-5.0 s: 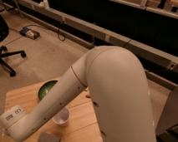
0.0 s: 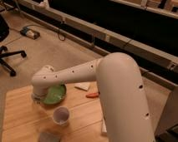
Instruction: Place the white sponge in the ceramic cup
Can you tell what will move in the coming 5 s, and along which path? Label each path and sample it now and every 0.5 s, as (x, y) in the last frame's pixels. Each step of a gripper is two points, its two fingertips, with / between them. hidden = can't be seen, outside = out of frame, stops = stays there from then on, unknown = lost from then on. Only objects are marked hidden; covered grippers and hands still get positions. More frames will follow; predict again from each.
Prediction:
robot's right gripper: (34, 111)/(38, 99) (35, 112)/(42, 93) (46, 98)/(55, 81) (56, 93)/(67, 77) (63, 91)/(73, 76) (70, 89)/(77, 79) (75, 89)/(80, 79) (77, 90)/(82, 80) (77, 90)/(82, 80) (77, 83)/(78, 81) (75, 81)/(77, 77)

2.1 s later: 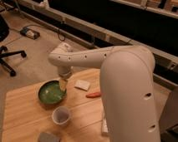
robot's right gripper: (64, 90)/(73, 75) (72, 90)/(78, 79) (75, 90)/(80, 79) (77, 90)/(82, 80) (77, 88)/(81, 81) (77, 81)/(77, 80) (74, 82)/(77, 76) (77, 88)/(85, 76) (79, 90)/(86, 78) (79, 92)/(86, 80) (79, 92)/(84, 83)

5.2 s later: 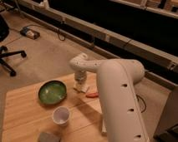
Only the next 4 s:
white sponge: (81, 87) (81, 85) (80, 81) (77, 77) (73, 80) (70, 85) (68, 88) (68, 90) (68, 92)
robot's right gripper: (80, 90)/(83, 84) (81, 87)/(81, 86) (79, 81)/(79, 80) (78, 79)/(78, 78) (73, 80)/(73, 79) (68, 87)/(68, 86) (71, 89)/(71, 88) (71, 92)/(71, 91) (69, 93)/(70, 92)

